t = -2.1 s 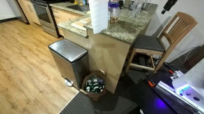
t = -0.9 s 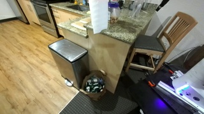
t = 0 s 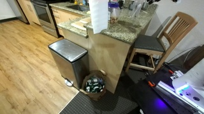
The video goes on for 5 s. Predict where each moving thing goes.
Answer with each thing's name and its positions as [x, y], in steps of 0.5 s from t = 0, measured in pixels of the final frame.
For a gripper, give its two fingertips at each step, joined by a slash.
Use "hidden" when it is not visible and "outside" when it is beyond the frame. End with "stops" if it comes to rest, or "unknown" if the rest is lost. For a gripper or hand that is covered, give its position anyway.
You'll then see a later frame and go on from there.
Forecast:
robot gripper: [149, 4]/[148, 1] outside [145, 4]/[143, 1] [142, 4]/[140, 1] [137, 7]/[136, 3] [132, 10]/[131, 6] [129, 9]/[128, 5] outside outside outside outside

